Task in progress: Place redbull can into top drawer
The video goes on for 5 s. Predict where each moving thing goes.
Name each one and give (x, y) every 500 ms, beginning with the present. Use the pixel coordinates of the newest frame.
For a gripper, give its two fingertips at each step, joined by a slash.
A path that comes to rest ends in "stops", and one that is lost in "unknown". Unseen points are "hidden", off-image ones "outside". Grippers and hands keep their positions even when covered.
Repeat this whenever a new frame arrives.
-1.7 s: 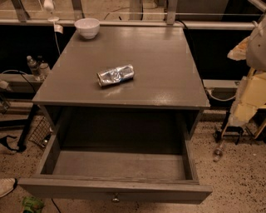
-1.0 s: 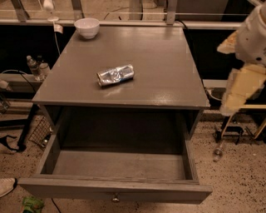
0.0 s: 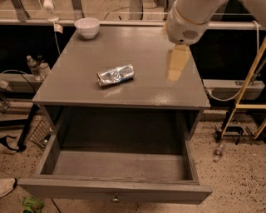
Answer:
silver Red Bull can: (116, 75) (116, 75) (116, 75) (116, 75) (116, 75) (116, 75) (116, 75) (122, 78) (137, 67) (156, 73) (164, 91)
robot gripper: (171, 84)/(162, 33) (158, 84)/(151, 35) (150, 85)/(141, 41) (144, 86)/(132, 47) (138, 88)/(122, 54) (134, 91)/(117, 61) (128, 94)/(114, 72) (127, 88)/(121, 74) (142, 75)/(138, 63) (160, 83)/(156, 69) (168, 103)/(164, 85)

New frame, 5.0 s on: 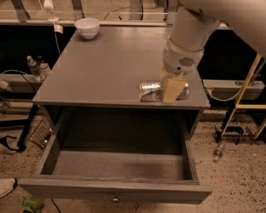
silver Red Bull can: (164, 91) (163, 96) (156, 111) (145, 131) (138, 140) (134, 144) (132, 146) (127, 149) stops
robot gripper: (168, 103)/(164, 85) (166, 109)/(163, 91) (159, 124)/(156, 106) (149, 143)/(147, 126) (142, 152)/(140, 136) (137, 155)/(136, 140) (135, 156)/(134, 142) (130, 160)/(129, 145) (128, 160)/(128, 146) (129, 161)/(129, 146) (130, 168)/(129, 141)

